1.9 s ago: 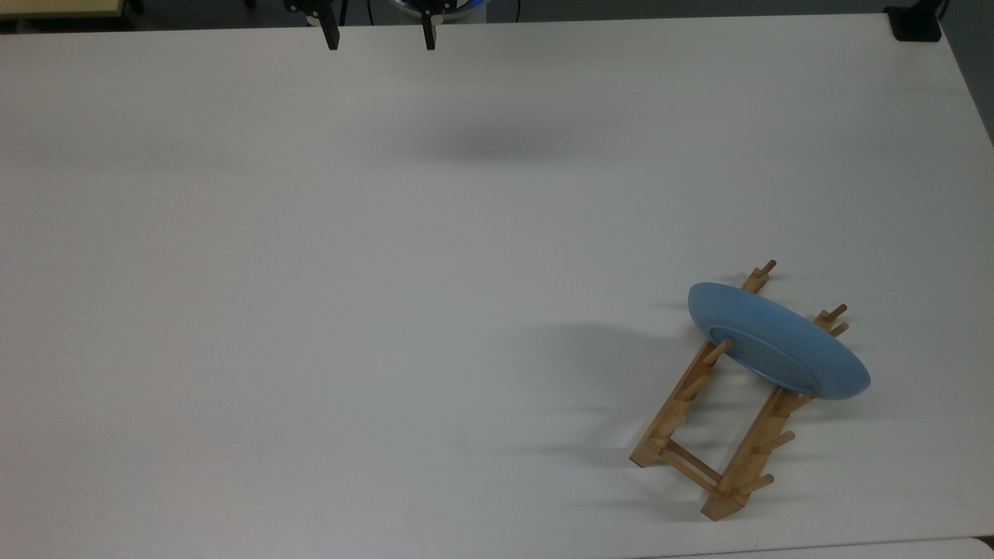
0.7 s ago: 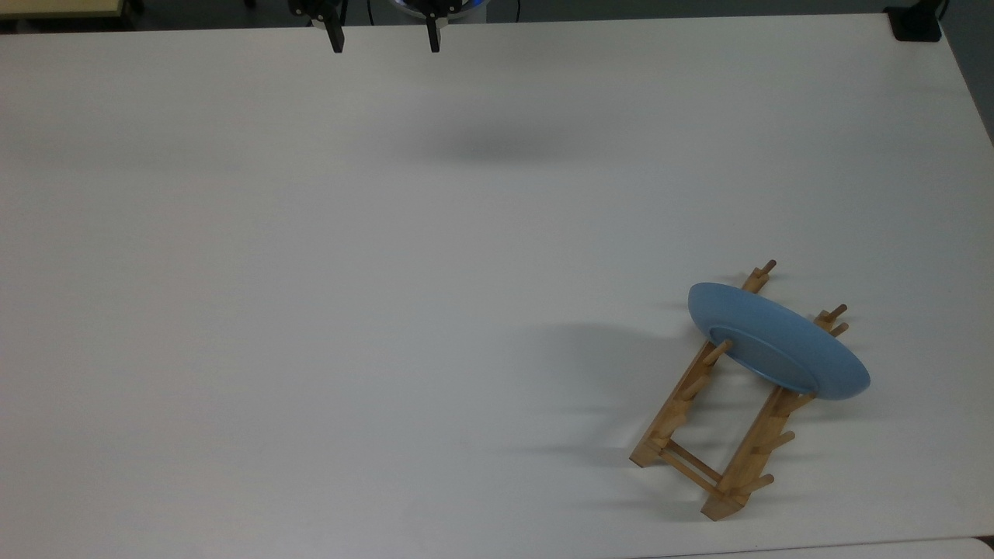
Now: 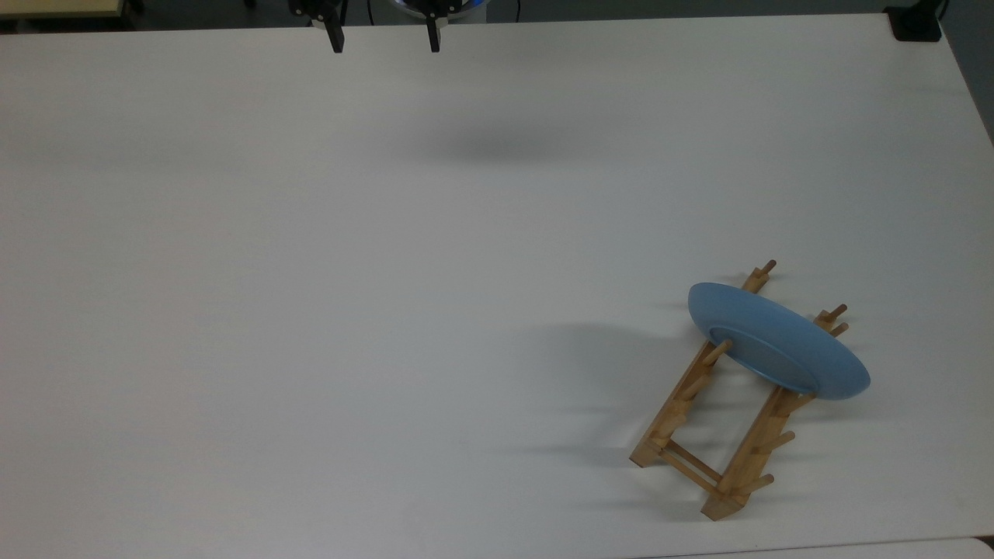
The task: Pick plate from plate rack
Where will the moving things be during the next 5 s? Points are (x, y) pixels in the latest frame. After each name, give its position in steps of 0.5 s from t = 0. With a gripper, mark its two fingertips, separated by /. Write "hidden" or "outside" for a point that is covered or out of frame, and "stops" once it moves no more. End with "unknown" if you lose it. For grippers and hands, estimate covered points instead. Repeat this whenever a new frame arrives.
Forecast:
gripper: (344, 47)/(432, 47) (342, 49)/(430, 38) (424, 58)/(514, 42) (544, 145)/(628, 138) (629, 201)/(703, 202) (674, 237)/(751, 243) (692, 263)/(769, 273) (694, 286)/(760, 296) (703, 298)/(749, 305) (715, 302)/(741, 306) (729, 303)/(734, 304)

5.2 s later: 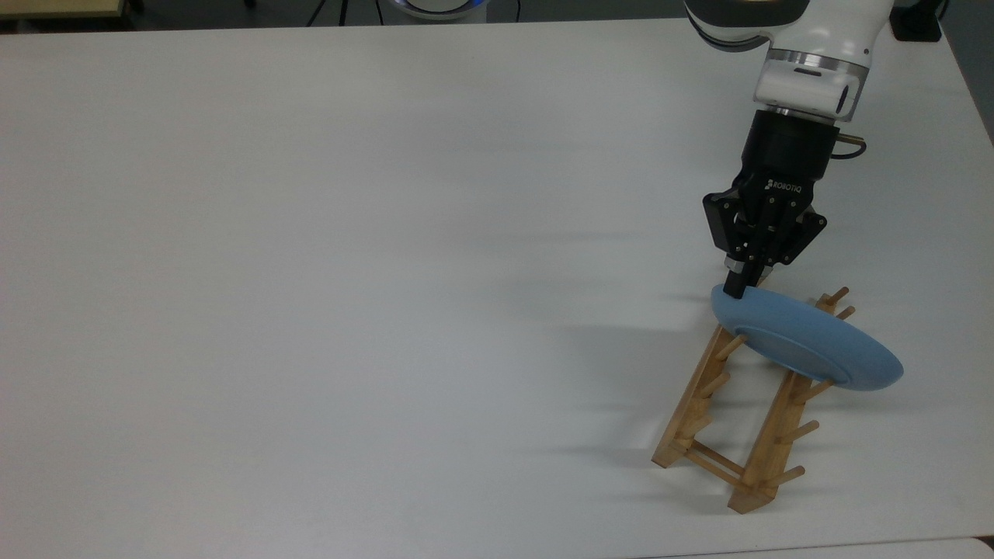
blue plate: (806, 337) (824, 332) (812, 315) (716, 268) (584, 203) (465, 168) (413, 180) (404, 200) stops
gripper: (736, 300)/(742, 301) (746, 295)/(752, 296) (725, 269)/(732, 270) (630, 227)/(637, 227) (498, 176)/(504, 175) (374, 165)/(380, 164) (330, 181)/(335, 178) (334, 223)/(337, 222) (321, 233)/(349, 220) (292, 230)/(359, 208) (282, 148)/(363, 148)

